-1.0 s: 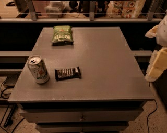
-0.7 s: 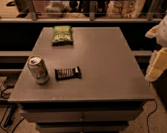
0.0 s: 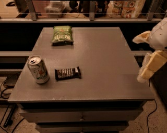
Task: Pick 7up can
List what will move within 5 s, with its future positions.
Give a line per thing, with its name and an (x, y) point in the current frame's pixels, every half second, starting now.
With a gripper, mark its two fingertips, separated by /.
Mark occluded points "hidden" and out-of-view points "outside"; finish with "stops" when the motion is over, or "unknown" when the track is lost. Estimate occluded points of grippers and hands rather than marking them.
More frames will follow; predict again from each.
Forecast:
silver 7up can: (38, 69) (38, 69) (38, 69) (38, 69) (38, 69) (38, 69) (38, 69) (38, 69) (38, 69) (38, 68) (39, 64)
robot gripper: (140, 80)/(134, 40) (120, 81)/(115, 40) (99, 81)/(96, 41) (87, 82)/(86, 40) (82, 82)/(81, 42) (70, 84)/(72, 44) (59, 85)/(64, 47) (48, 85)/(53, 49) (40, 85)/(45, 51) (34, 81)/(38, 54) (33, 72)/(38, 51)

